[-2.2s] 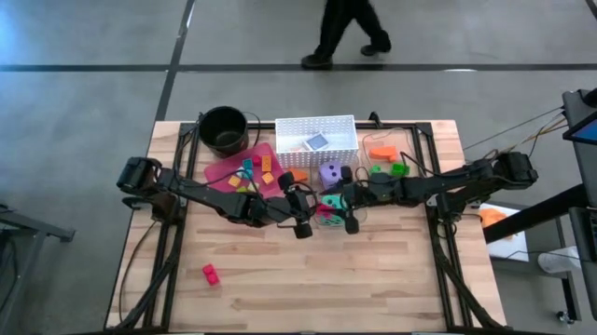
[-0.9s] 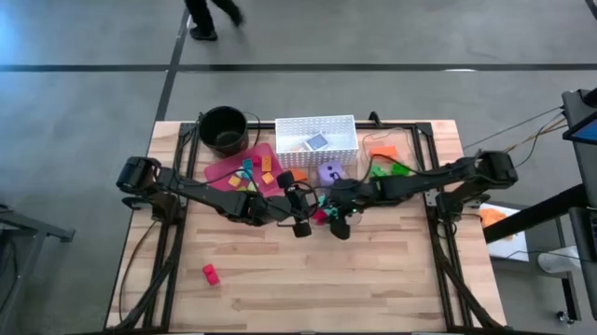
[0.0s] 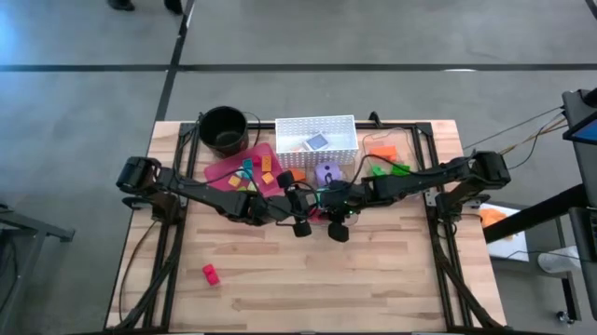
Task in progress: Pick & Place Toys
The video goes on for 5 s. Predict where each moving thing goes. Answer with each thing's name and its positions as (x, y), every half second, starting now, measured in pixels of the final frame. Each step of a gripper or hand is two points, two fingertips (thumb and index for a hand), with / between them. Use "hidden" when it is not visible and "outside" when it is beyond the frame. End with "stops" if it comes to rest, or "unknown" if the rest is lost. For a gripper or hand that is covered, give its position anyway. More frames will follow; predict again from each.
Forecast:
pink toy brick: (316, 214) hidden hidden hidden hidden (393, 160) (393, 161) (392, 161) (391, 161) (387, 162) (385, 161)
robot's right gripper: (319, 218)/(319, 217) (323, 215)/(323, 215) (359, 186)/(359, 186) (397, 163)/(397, 163) (400, 162)/(400, 162) (401, 162)/(401, 162) (397, 167)/(397, 166) (397, 167)/(397, 167) (395, 165)/(395, 165) (392, 166)/(396, 162) (386, 165)/(394, 158)

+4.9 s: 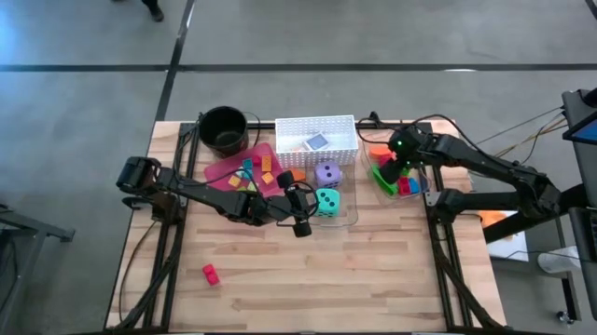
pink tray of small cubes: (245, 177) (245, 177) (245, 177) (245, 177) (245, 177) (243, 177) (233, 176) (227, 175) stops
black bucket: (224, 131) (224, 131) (224, 131) (224, 131) (224, 131) (222, 131) (215, 128) stops
hand on the left: outside outside outside outside outside (95, 44)/(91, 53) (99, 44)/(96, 52) (99, 44)/(96, 52) (92, 50)/(90, 57) (86, 56)/(83, 61) (121, 68)/(120, 74)
robot's left gripper: (315, 191)/(319, 201) (315, 191)/(319, 201) (315, 191)/(319, 201) (315, 189)/(319, 199) (305, 191)/(308, 201) (276, 196)/(280, 204) (242, 197)/(246, 205) (287, 193)/(292, 201) (294, 181)/(298, 190) (291, 176)/(295, 184) (291, 173)/(293, 179)
robot's right gripper: (387, 166)/(396, 158) (371, 175)/(378, 165) (362, 200)/(365, 187) (357, 203)/(361, 191) stops

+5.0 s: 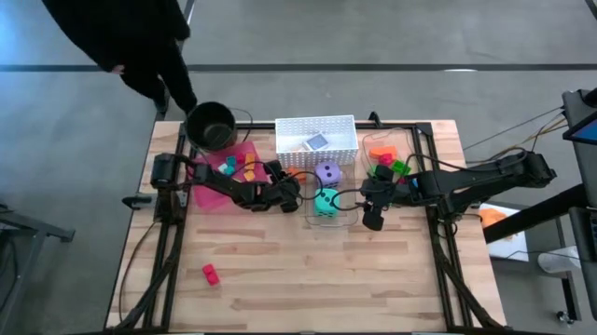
orange toy brick: (297, 174) (296, 174) (297, 175) (298, 178) (303, 184) (312, 193) (320, 198) stops
hand on the left: (123, 68)/(121, 73) (100, 79)/(97, 88) (94, 113)/(92, 119) (128, 118)/(126, 124) (128, 122)/(125, 127) (128, 128)/(124, 132) (134, 128)/(131, 133) (134, 128)/(131, 133) outside outside outside
robot's left gripper: (291, 173)/(293, 180) (291, 173)/(291, 174) (290, 173)/(290, 173) (292, 174)/(292, 175) (296, 180)/(296, 180) (305, 189)/(305, 189) (314, 195)/(314, 195) stops
robot's right gripper: (356, 203)/(359, 191) (356, 203)/(359, 191) (356, 203)/(359, 191) (352, 203)/(356, 191) (346, 193)/(349, 180) (339, 203)/(339, 189) (329, 204)/(329, 190) (318, 208)/(318, 193) (315, 209)/(314, 195) stops

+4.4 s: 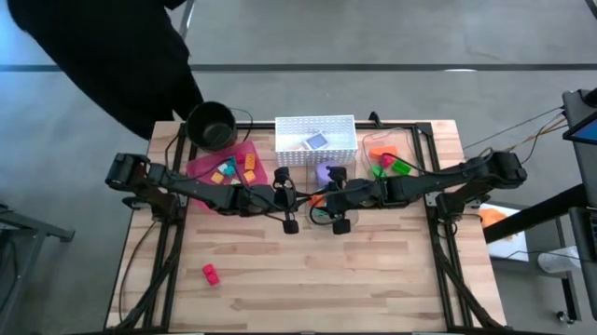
orange toy brick: (317, 200) (317, 201) (317, 201) (317, 201) (318, 201) (320, 202) (334, 194) (360, 181) hidden hidden hidden
hand on the left: outside outside (52, 101)/(48, 107) outside outside outside outside (103, 123)/(99, 128) outside (124, 127)/(120, 131) (133, 131)/(129, 137)
robot's right gripper: (314, 208)/(314, 196) (315, 209)/(314, 197) (314, 207)/(314, 199) (314, 208)/(314, 198) (315, 208)/(314, 198) (316, 208)/(315, 198) (330, 205)/(330, 194) (358, 187)/(360, 177) (377, 182)/(381, 173) (389, 168)/(395, 161) (387, 172)/(393, 165)

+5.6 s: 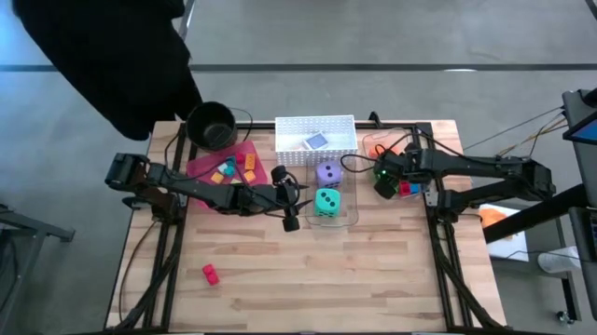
hand on the left: outside outside outside outside outside outside outside outside (3, 55)/(0, 61) (83, 22)/(67, 17) (114, 60)/(103, 62)
hand on the right: outside outside outside outside outside outside outside (169, 66)/(178, 74) (168, 85)/(178, 98) (184, 74)/(192, 81) (192, 51)/(195, 57)
robot's left gripper: (308, 188)/(311, 200) (308, 188)/(311, 200) (308, 188)/(311, 200) (308, 188)/(311, 200) (308, 188)/(311, 200) (307, 193)/(310, 205) (297, 241)/(294, 255) (246, 252)/(242, 271) (222, 263)/(213, 282) (213, 259)/(202, 276) (216, 263)/(206, 277)
robot's right gripper: (388, 172)/(393, 165) (386, 177)/(392, 171) (384, 175)/(392, 167) (380, 178)/(394, 164) (363, 191)/(373, 173) (359, 211)/(366, 190) stops

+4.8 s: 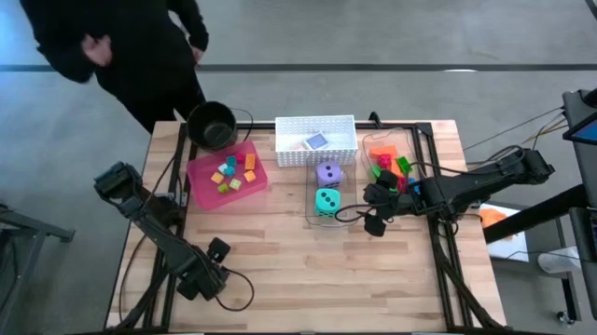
pink toy brick: hidden hidden (250, 262) (298, 229) (312, 216) stops
hand on the left: (106, 38)/(89, 36) (125, 93)/(124, 100) (129, 105)/(130, 113) (129, 108)/(131, 114) outside outside outside outside outside outside outside
hand on the right: (194, 58)/(197, 64) (188, 40)/(192, 47) (186, 38)/(190, 45) outside outside outside outside outside outside outside outside
robot's left gripper: (218, 263)/(206, 279) (214, 265)/(207, 274) (231, 262)/(226, 271) (300, 221)/(302, 231) (313, 209)/(314, 220) stops
robot's right gripper: (357, 212)/(364, 191) (357, 212)/(363, 191) (353, 212)/(360, 191) (342, 214)/(347, 192) (334, 225)/(334, 203) (326, 223)/(327, 200) (317, 221)/(317, 197) (315, 218)/(317, 194) (315, 217)/(317, 196) (315, 221)/(314, 209) (315, 219)/(314, 210)

